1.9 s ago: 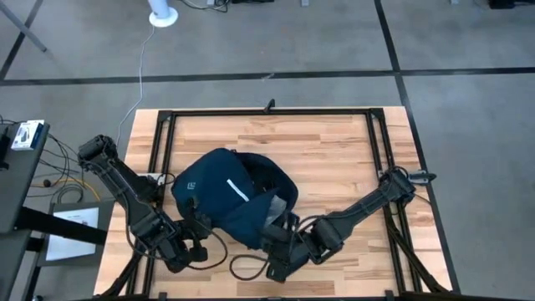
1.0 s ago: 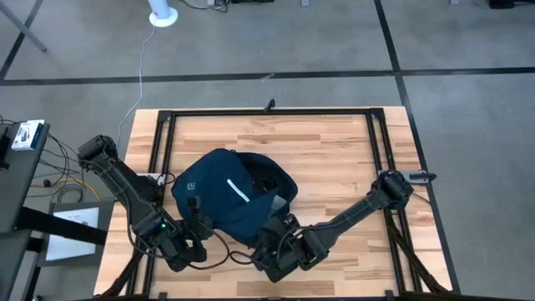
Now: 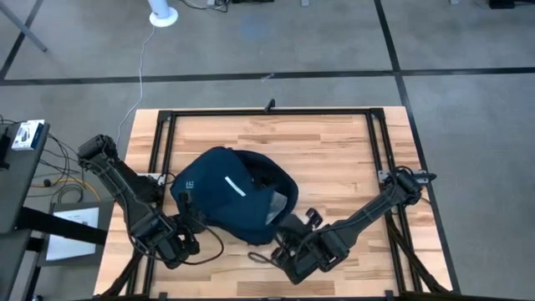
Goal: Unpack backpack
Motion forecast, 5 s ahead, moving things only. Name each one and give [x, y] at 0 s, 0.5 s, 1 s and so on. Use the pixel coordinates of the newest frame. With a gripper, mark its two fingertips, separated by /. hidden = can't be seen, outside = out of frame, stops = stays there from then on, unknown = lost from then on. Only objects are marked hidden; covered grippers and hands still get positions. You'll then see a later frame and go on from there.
dark blue backpack: [235, 194] [236, 200] [236, 202] [236, 202] [236, 202] [236, 204] [236, 208] [238, 212] [236, 213] [233, 214] [232, 215]
left gripper: [207, 215]/[207, 215] [216, 224]/[217, 227] [237, 249]/[236, 258] [256, 253]/[266, 262] [262, 248]/[272, 256] [266, 248]/[269, 251] [260, 255]/[260, 255] [248, 258]/[248, 258] [231, 251]/[231, 251] [215, 243]/[215, 243] [211, 242]/[211, 242]
right gripper: [277, 221]/[277, 221] [272, 221]/[272, 221] [272, 236]/[272, 236] [272, 241]/[272, 241] [272, 243]/[272, 243] [271, 241]/[271, 241] [274, 237]/[274, 237] [274, 235]/[274, 235] [271, 242]/[271, 242] [269, 248]/[269, 248] [266, 252]/[266, 252]

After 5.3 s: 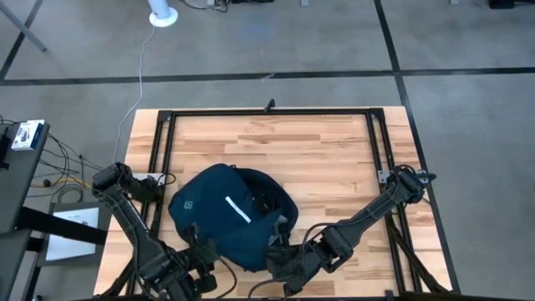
dark blue backpack: [233, 216] [233, 221] [235, 220] [235, 219] [235, 218] [233, 219] [228, 220] [223, 223] [221, 226] [220, 229] [220, 231]
left gripper: [220, 247]/[220, 247] [228, 263]/[235, 280] [254, 268]/[262, 278] [256, 265]/[260, 272] [257, 263]/[259, 265] [251, 265]/[251, 265] [229, 269]/[229, 269] [213, 268]/[214, 269] [230, 268]/[232, 272] [247, 268]/[250, 274] [257, 268]/[260, 273]
right gripper: [264, 250]/[264, 250] [267, 254]/[267, 254] [266, 245]/[266, 245] [266, 244]/[266, 244] [266, 242]/[266, 242] [267, 236]/[267, 236] [274, 225]/[274, 225] [273, 224]/[273, 225] [271, 238]/[273, 241] [270, 252]/[272, 257] [270, 259]/[271, 264]

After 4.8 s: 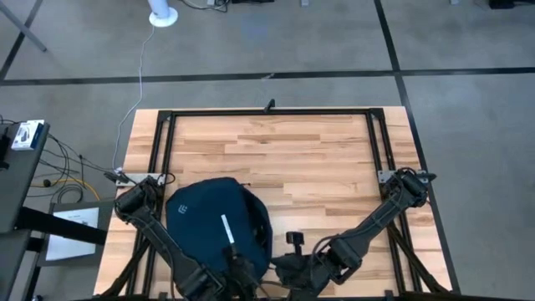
dark blue backpack: [219, 231] [220, 231] [222, 232] [225, 234] [226, 234] [227, 233] [228, 233] [239, 222] [257, 209] stops
left gripper: [257, 268]/[261, 275] [259, 269]/[259, 270] [246, 278]/[246, 278] [221, 279]/[221, 279] [212, 272]/[213, 273] [207, 262]/[209, 265] [202, 253]/[205, 257] [218, 222]/[220, 227] [237, 205]/[237, 209] [227, 214]/[225, 218] [230, 245]/[229, 251]
right gripper: [269, 260]/[272, 267] [271, 257]/[271, 260] [270, 246]/[270, 246] [267, 230]/[267, 230] [266, 216]/[267, 217] [265, 202]/[267, 204] [264, 188]/[267, 191] [271, 212]/[273, 216] [280, 240]/[281, 245] [291, 237]/[291, 243] [297, 244]/[298, 253]

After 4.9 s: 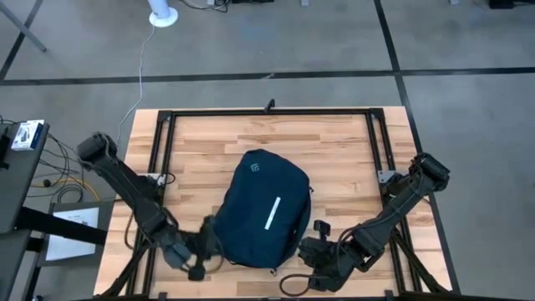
dark blue backpack: [260, 210] [260, 210] [260, 210] [260, 210] [262, 207] [264, 206] [261, 206] [257, 207] [253, 209] [251, 211] [250, 215]
left gripper: [227, 242]/[225, 247] [246, 259]/[247, 266] [261, 264]/[263, 271] [265, 253]/[268, 259] [270, 242]/[271, 244] [273, 241]/[273, 241] [263, 248]/[263, 248] [248, 248]/[248, 248] [224, 240]/[224, 240] [216, 236]/[216, 236] [205, 232]/[211, 243]
right gripper: [297, 243]/[298, 253] [297, 244]/[298, 254] [297, 247]/[296, 258] [293, 255]/[288, 268] [280, 253]/[280, 270] [276, 239]/[276, 243] [281, 241]/[280, 248] [290, 240]/[289, 246] [305, 233]/[305, 235] [311, 227]/[311, 227] [303, 225]/[303, 228]

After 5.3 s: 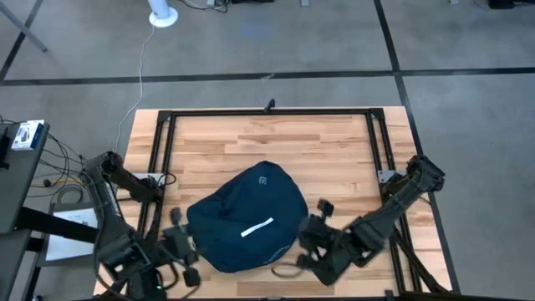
left gripper: [193, 228]/[204, 248] [205, 228]/[213, 241] [217, 227]/[222, 234] [216, 213]/[219, 216] [205, 189]/[207, 192] [194, 166]/[195, 167] [195, 170]/[195, 171] [201, 174]/[201, 175] [207, 175]/[207, 175] [209, 174]/[209, 175] [211, 174]/[211, 175]
right gripper: [298, 224]/[298, 229] [289, 221]/[290, 225] [280, 218]/[281, 221] [284, 206]/[285, 209] [298, 188]/[299, 191] [312, 171]/[312, 173] [330, 167]/[330, 168] [335, 172]/[335, 174] [336, 177]/[336, 179] [335, 179]/[335, 181] [334, 181]/[334, 183]

